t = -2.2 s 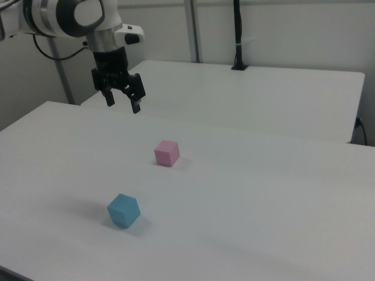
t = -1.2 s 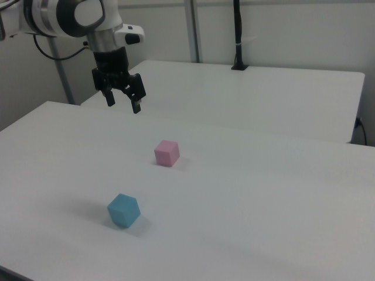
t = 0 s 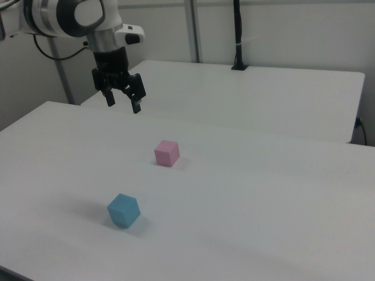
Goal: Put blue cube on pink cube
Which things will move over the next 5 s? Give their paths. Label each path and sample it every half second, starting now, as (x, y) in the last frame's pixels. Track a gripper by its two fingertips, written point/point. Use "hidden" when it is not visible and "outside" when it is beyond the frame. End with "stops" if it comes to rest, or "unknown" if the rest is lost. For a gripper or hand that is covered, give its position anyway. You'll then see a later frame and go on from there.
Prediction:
gripper: (137, 112)/(114, 106) (137, 112)/(114, 106) (137, 112)/(114, 106) (137, 112)/(114, 106) (138, 112)/(114, 106) (138, 112)/(114, 106) (130, 121)/(106, 116) (112, 151)/(87, 145) (123, 178)/(97, 171) (132, 196)/(107, 189) (135, 205)/(110, 199)

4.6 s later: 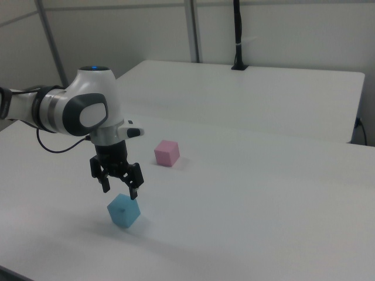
blue cube: (124, 211) (124, 211) (123, 210) (123, 210) (122, 209) (126, 183) (129, 156) (132, 129) (144, 123) (156, 118) (155, 122)
gripper: (134, 198)/(109, 192) (135, 205)/(110, 199) (133, 210)/(108, 205) (135, 214)/(113, 209) (132, 214)/(117, 211) (130, 188)/(114, 185) (124, 157)/(105, 154) (142, 133)/(124, 131) (163, 127)/(148, 125) (165, 123)/(152, 120) (159, 129)/(147, 126)

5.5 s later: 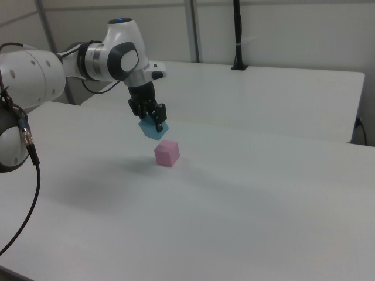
blue cube: (154, 126) (154, 130) (155, 135) (156, 136) (158, 137) (160, 137) (161, 137) (159, 139) (156, 142) stops
gripper: (161, 131)/(149, 128) (161, 141)/(150, 137) (161, 140)/(151, 136) (163, 141)/(152, 137) (165, 141)/(152, 135) (167, 140)/(150, 133) (172, 137)/(155, 131) (168, 134)/(150, 129) (167, 134)/(149, 129) (165, 119)/(147, 115) (146, 107)/(126, 102)

